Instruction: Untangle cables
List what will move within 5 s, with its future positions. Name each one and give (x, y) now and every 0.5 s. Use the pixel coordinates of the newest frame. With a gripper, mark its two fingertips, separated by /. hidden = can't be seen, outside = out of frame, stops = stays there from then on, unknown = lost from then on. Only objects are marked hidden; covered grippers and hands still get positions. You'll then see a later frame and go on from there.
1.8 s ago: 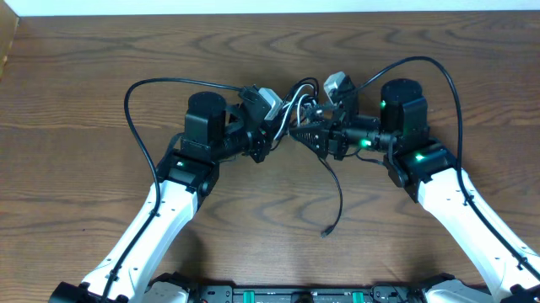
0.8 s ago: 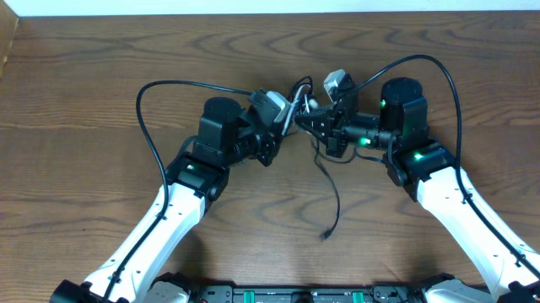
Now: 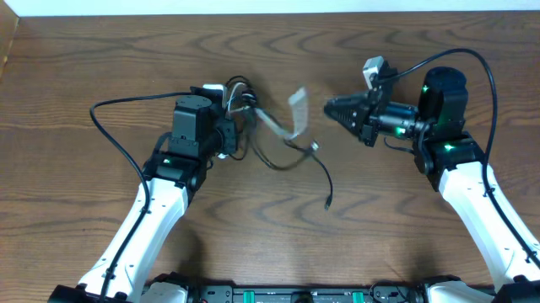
white cable: (263, 116) (274, 117) (284, 119) (292, 120) (288, 120) (284, 120) (286, 112) (294, 98) (301, 84) (289, 91) (290, 99)
black cable bundle: (268, 136) (282, 138) (295, 140) (305, 141) (302, 140) (300, 139) (301, 128) (304, 112) (307, 96) (296, 102) (299, 108)
left gripper: (239, 106)/(243, 113) (255, 108)/(258, 116) (271, 111)/(274, 119) (283, 114)/(284, 122) (279, 113)/(282, 122) (276, 113)/(279, 121) (281, 106)/(284, 115) (290, 96)/(293, 105) (300, 85)/(303, 95) (288, 91)/(291, 101) (288, 96)/(290, 106)
right gripper: (324, 109)/(327, 104) (314, 112)/(317, 105) (304, 114)/(306, 107) (293, 110)/(294, 104) (309, 113)/(311, 108) (325, 116)/(327, 111) (329, 120)/(331, 116) (324, 126)/(326, 122) (319, 132)/(321, 128) (326, 121)/(341, 106) (328, 117)/(342, 87)

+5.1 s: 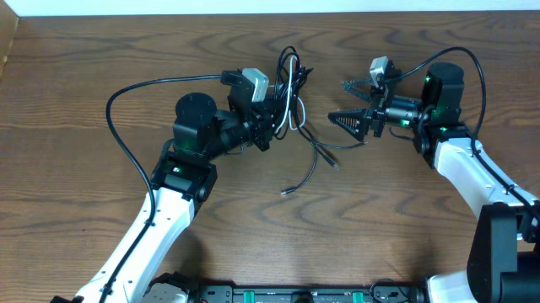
white cable: (291, 100) (320, 116) (323, 120) (327, 124) (329, 130) (332, 136) (328, 136) (335, 117) (332, 114) (329, 110) (327, 107)
black cable bundle: (300, 109) (325, 129) (328, 132) (332, 135) (333, 142) (334, 150) (333, 146) (342, 133) (338, 130) (334, 127) (331, 125)
left gripper: (289, 97)/(291, 107) (317, 117)/(318, 127) (320, 122)/(321, 132) (323, 126)/(324, 136) (326, 131)/(326, 141) (330, 137)/(330, 147) (331, 139)/(331, 149) (318, 129)/(321, 141) (313, 126)/(318, 140) (308, 123)/(316, 139) (303, 120)/(314, 138)
right gripper: (328, 116)/(342, 83) (328, 111)/(342, 75) (331, 109)/(341, 81) (333, 107)/(339, 86) (333, 114)/(335, 83) (337, 121)/(329, 81) (332, 106)/(333, 98) (351, 92)/(354, 86) (348, 93)/(350, 87) (345, 93)/(347, 88) (342, 94)/(343, 88)

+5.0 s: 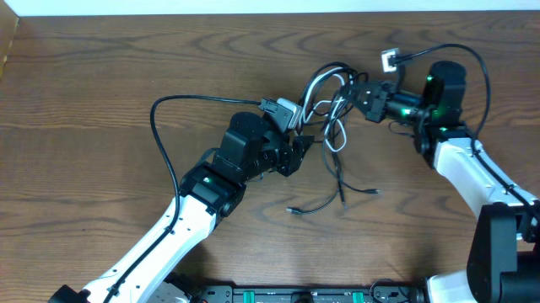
white cable: (327, 107) (320, 109) (316, 110) (315, 109) (312, 109) (309, 109) (309, 110) (308, 110) (310, 108) (306, 113) (302, 118)
black cable bundle: (331, 125) (324, 124) (318, 123) (317, 122) (315, 124) (313, 125) (313, 126) (313, 127) (320, 124) (322, 129) (323, 135)
left gripper: (303, 120)/(314, 138) (298, 118)/(309, 135) (292, 116)/(304, 133) (289, 117)/(302, 134) (283, 119)/(292, 130) (280, 120)/(287, 126) (280, 118)/(286, 124) (281, 117)/(286, 123) (267, 111)/(273, 114) (246, 103)/(251, 105) (228, 97)/(233, 97)
right gripper: (342, 94)/(343, 88) (333, 94)/(334, 89) (325, 93)/(326, 88) (323, 94)/(324, 89) (321, 99)/(321, 94) (319, 101)/(320, 96) (319, 103)/(320, 98) (319, 104)/(320, 99) (333, 100)/(334, 95) (339, 102)/(340, 97) (343, 104)/(344, 98)

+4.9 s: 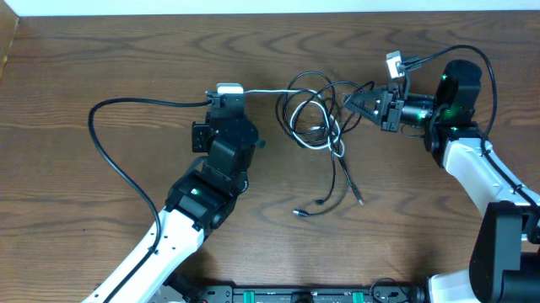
white cable: (302, 117) (304, 120) (290, 129) (290, 136) (277, 149) (262, 156) (265, 157) (270, 161) stops
black cable bundle: (323, 134) (325, 139) (327, 141) (358, 149) (367, 156) (357, 159) (352, 165) stops
left gripper: (229, 97)/(234, 97) (225, 97)/(230, 97) (187, 109)/(192, 109) (149, 116)/(154, 115) (116, 124)/(121, 122) (103, 127)/(108, 125) (145, 142)/(155, 158) (159, 146)/(170, 171) (191, 146)/(204, 170) (229, 146)/(245, 167) (236, 151)/(253, 166)
right gripper: (343, 104)/(344, 98) (342, 104)/(343, 98) (375, 107)/(375, 103) (439, 132)/(440, 127) (487, 156)/(490, 150) (490, 157)/(493, 148) (421, 139)/(421, 131) (376, 140)/(378, 135) (368, 141)/(369, 137) (365, 141)/(367, 137) (361, 141)/(363, 138)

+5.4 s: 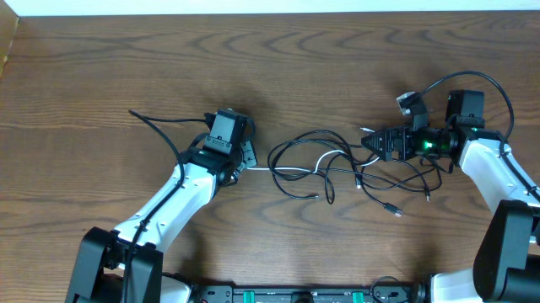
white cable: (272, 162) (274, 161) (286, 154) (287, 155) (285, 157) (283, 159) (275, 168) (274, 171) (275, 176) (275, 184) (275, 194)
black cable bundle: (352, 167) (352, 167) (345, 165) (350, 168) (358, 171) (366, 175) (360, 177) (357, 178) (371, 180) (395, 184) (415, 187)
left gripper: (235, 154)/(246, 167) (237, 160)/(242, 166) (221, 139)/(226, 141) (194, 134)/(199, 135) (163, 134)/(168, 133) (133, 133)/(138, 131) (106, 142)/(111, 140) (105, 144)/(110, 141) (89, 152)/(93, 149) (59, 166)/(63, 163) (29, 185)/(32, 181)
right gripper: (360, 141)/(362, 138) (356, 136)/(358, 131) (323, 152)/(325, 147) (333, 155)/(334, 146) (353, 156)/(353, 140) (373, 157)/(373, 135) (362, 148)/(355, 129) (332, 145)/(325, 133) (357, 152)/(354, 144) (422, 160)/(422, 153) (480, 169)/(482, 162)

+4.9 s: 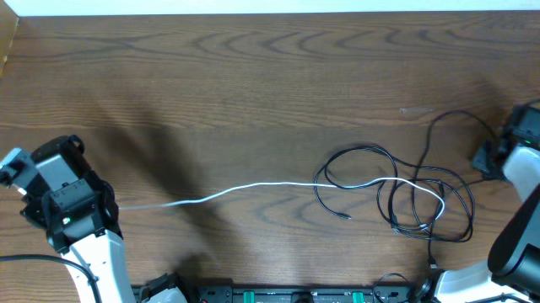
white cable: (276, 190) (270, 208) (273, 227) (285, 219) (292, 218) (293, 219) (293, 219) (293, 219) (294, 219) (270, 201) (227, 142)
black cable bundle: (413, 187) (421, 187) (421, 189) (416, 189) (413, 189) (413, 189) (413, 189) (413, 189) (413, 189) (405, 188) (396, 186)
left gripper: (35, 178)/(39, 173) (2, 215)/(5, 210) outside (30, 204)/(51, 214) (96, 165)/(113, 182) (180, 156)/(192, 176) (233, 176)/(246, 192) (257, 188)/(270, 203) (260, 192)/(267, 200) (245, 158)/(250, 161) (171, 110)/(176, 110)
right gripper: (475, 167)/(477, 160) (501, 177)/(503, 171) (512, 167)/(512, 161) (496, 166)/(498, 160) (481, 162)/(480, 154) (473, 158)/(469, 149) stops

